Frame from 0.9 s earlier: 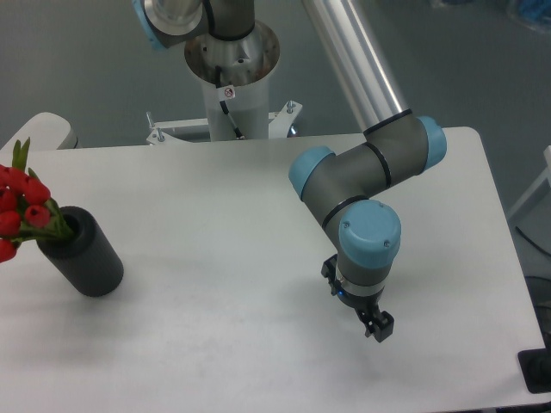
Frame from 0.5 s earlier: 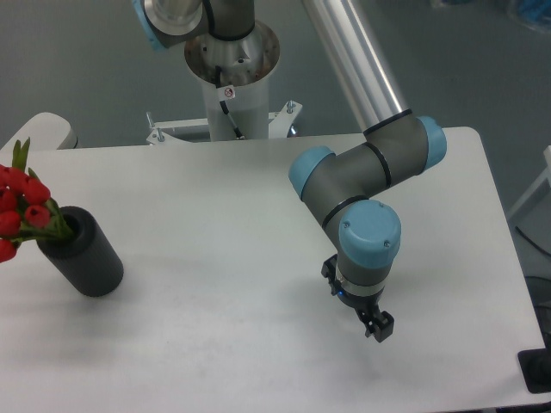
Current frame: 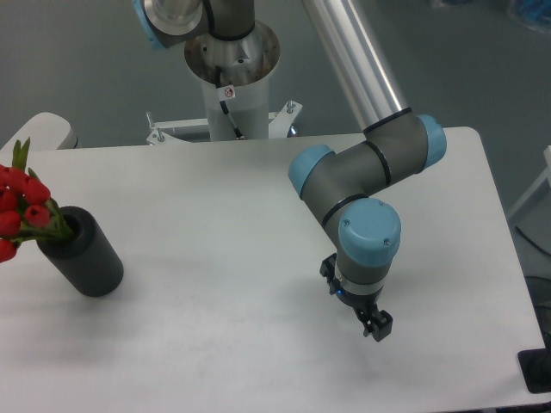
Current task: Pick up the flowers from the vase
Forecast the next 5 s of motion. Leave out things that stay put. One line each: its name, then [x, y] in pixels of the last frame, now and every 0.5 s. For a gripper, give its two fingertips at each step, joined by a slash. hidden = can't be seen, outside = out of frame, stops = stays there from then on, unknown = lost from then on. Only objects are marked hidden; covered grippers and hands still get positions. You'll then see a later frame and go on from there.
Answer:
gripper: [364, 330]/[333, 292] [338, 324]/[306, 286] [304, 322]/[274, 284] [305, 317]/[274, 279] [271, 312]/[244, 272] [198, 279]/[172, 236] [139, 235]/[118, 191] [83, 247]/[69, 201] [53, 252]/[40, 204] [32, 227]/[31, 225] [35, 226]/[35, 226]

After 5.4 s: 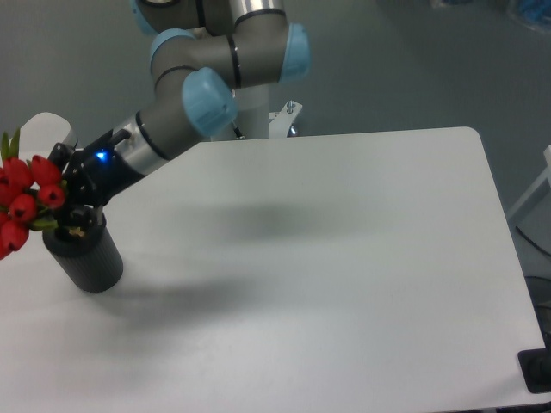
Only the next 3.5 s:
red tulip bouquet: [28, 203] [41, 189] [58, 174] [102, 205] [165, 263] [222, 290] [256, 291] [277, 293]
gripper: [34, 215]/[34, 215] [35, 198]/[35, 198] [43, 184]/[42, 183] [80, 196]/[79, 194] [175, 286]/[173, 285] [231, 289]/[231, 289] [277, 276]/[274, 274] [292, 282]/[291, 281]

